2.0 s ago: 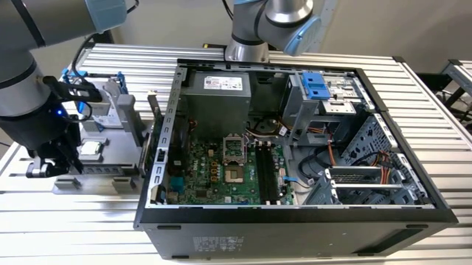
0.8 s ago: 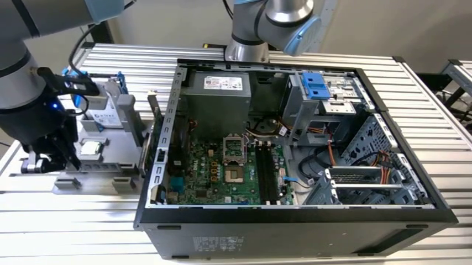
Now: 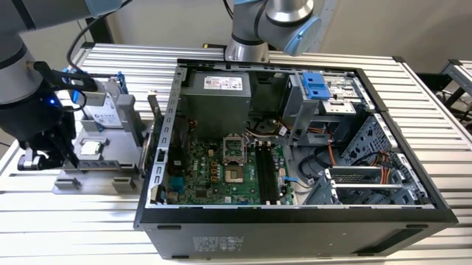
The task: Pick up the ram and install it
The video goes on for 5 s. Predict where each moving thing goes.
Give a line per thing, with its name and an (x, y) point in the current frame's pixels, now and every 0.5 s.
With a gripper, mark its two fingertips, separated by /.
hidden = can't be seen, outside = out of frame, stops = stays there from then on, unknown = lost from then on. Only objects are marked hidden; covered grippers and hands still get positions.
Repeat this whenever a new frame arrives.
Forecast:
RAM stick: (84, 165) (83, 163) (81, 161) (80, 160) (78, 158) (77, 156) (76, 155) (75, 153) (73, 151) (70, 148) (69, 146)
gripper: (72, 166)/(72, 166) (71, 164)/(71, 164) (70, 162)/(70, 162) (68, 160)/(68, 160) (67, 159)/(67, 159) (66, 157)/(66, 157) (64, 155)/(64, 155) (63, 153)/(63, 153) (61, 151)/(61, 151) (60, 149)/(60, 149) (58, 147)/(58, 147)

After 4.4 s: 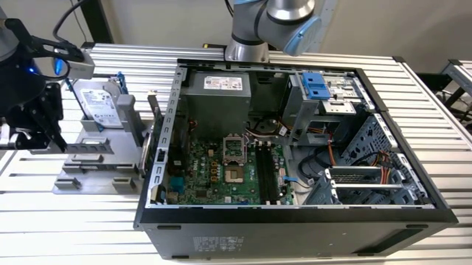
RAM stick: (71, 149) (69, 147) (68, 145) (66, 143) (64, 141) (62, 139) (60, 136) (57, 134) (55, 131) (51, 126) (47, 121)
gripper: (60, 150)/(60, 150) (58, 148)/(58, 148) (57, 146)/(57, 146) (55, 144)/(55, 144) (54, 142)/(54, 142) (52, 140)/(52, 140) (50, 137)/(50, 137) (48, 135)/(48, 135) (46, 132)/(46, 132) (43, 127)/(43, 127) (38, 122)/(38, 122)

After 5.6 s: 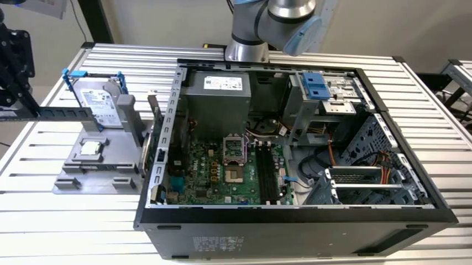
RAM stick: (41, 114) (42, 114) (48, 113) (60, 113) (75, 113) (91, 114) (107, 114) (120, 114) (133, 114) (142, 114) (146, 114)
gripper: (33, 115)/(33, 115) (33, 114)/(33, 114) (38, 114)/(38, 114) (54, 115)/(54, 115) (70, 115)/(70, 115) (86, 115)/(86, 115) (100, 115)/(100, 115) (114, 115)/(114, 115) (129, 115)/(129, 115) (136, 115)/(136, 115) (139, 115)/(139, 115)

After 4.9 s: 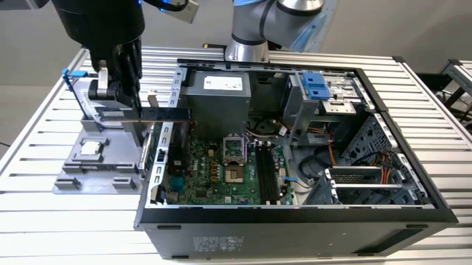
RAM stick: (143, 114) (157, 114) (171, 114) (187, 113) (203, 112) (217, 111) (232, 111) (246, 111) (256, 111) (263, 111) (269, 111)
gripper: (137, 115)/(137, 115) (150, 115)/(150, 115) (165, 114)/(165, 114) (181, 114)/(181, 114) (197, 113)/(197, 113) (212, 112)/(212, 112) (227, 112)/(227, 112) (241, 112)/(241, 112) (247, 112)/(247, 112) (253, 112)/(253, 112) (261, 111)/(261, 111)

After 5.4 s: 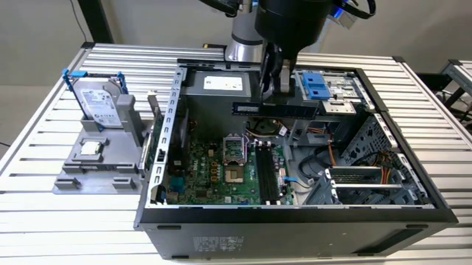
RAM stick: (274, 110) (282, 110) (290, 110) (297, 110) (295, 104) (294, 98) (292, 93) stops
gripper: (268, 111)/(268, 111) (276, 111)/(276, 111) (285, 110)/(285, 110) (287, 110)/(287, 110) (287, 109)/(287, 109) (284, 100)/(284, 100) (282, 93)/(282, 93) stops

